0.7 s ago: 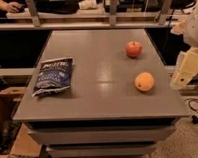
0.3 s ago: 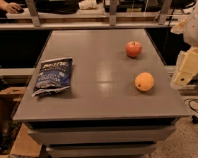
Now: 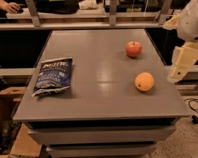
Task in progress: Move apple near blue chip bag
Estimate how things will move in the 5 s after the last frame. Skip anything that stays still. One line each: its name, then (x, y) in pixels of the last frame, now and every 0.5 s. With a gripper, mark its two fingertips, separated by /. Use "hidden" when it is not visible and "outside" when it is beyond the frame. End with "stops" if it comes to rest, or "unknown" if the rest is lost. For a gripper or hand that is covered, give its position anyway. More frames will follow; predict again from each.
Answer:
robot gripper: (164, 27)/(173, 81) (140, 21)/(160, 67) (132, 19)/(158, 61) (132, 17)/(157, 61) (129, 17)/(154, 59) (124, 19)/(150, 56) (119, 22)/(147, 53) (117, 26)/(146, 54) (117, 29)/(145, 55) (118, 33)/(143, 56) (122, 40)/(136, 52)

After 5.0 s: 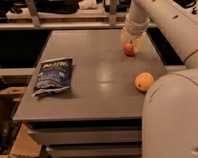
red apple: (131, 48) (129, 47) (129, 44) (129, 42) (132, 41) (132, 40) (127, 38) (127, 38) (125, 39) (125, 42) (122, 43)
robot gripper: (122, 40)/(136, 52) (121, 41)/(134, 51) (122, 43)/(130, 49) (123, 44)/(125, 47) (122, 44)/(125, 46) (123, 41)/(125, 44) (124, 38)/(127, 40) (117, 28)/(135, 44) (114, 23)/(140, 45) (114, 24)/(138, 46) (117, 31)/(132, 44)

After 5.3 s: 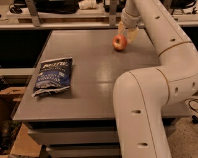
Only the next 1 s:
red apple: (120, 43) (118, 50) (122, 60)
robot gripper: (120, 35)/(129, 43) (125, 36)/(127, 38) (126, 35)/(128, 36)

